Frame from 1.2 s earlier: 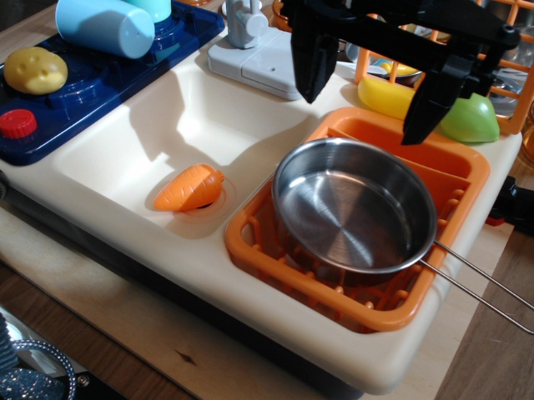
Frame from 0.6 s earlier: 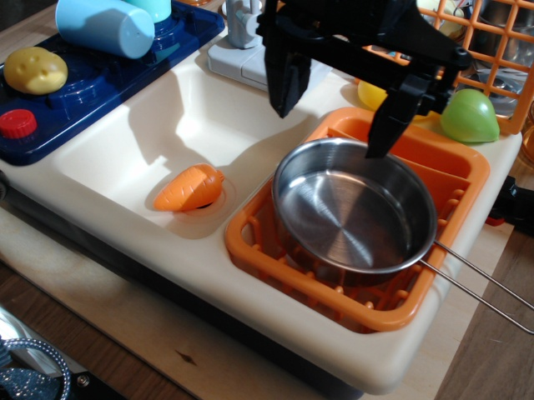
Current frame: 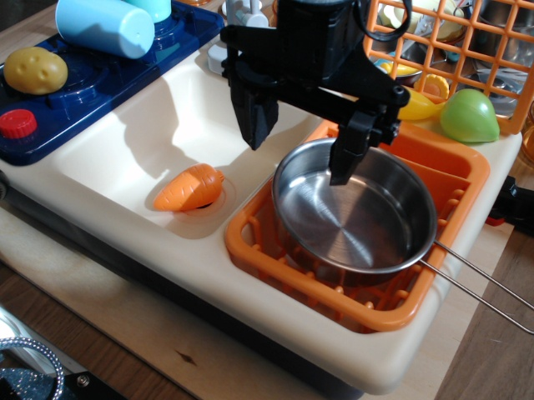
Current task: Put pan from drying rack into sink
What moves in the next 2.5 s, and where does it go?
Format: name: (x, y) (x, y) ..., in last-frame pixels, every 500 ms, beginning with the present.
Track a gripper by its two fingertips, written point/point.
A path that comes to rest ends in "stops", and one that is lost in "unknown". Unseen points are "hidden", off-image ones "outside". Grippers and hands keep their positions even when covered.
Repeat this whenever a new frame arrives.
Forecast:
small steel pan with wire handle: (359, 213) (353, 207) (322, 178) (291, 149) (194, 113) (164, 153)
orange toy carrot: (190, 188) (190, 188) (190, 188) (190, 188) (190, 188) (219, 176)
black robot gripper: (255, 150)/(337, 184) (250, 176)/(318, 204) (229, 145)/(273, 164) (209, 114)/(228, 125) (130, 81)/(141, 88) (86, 69)/(110, 90)

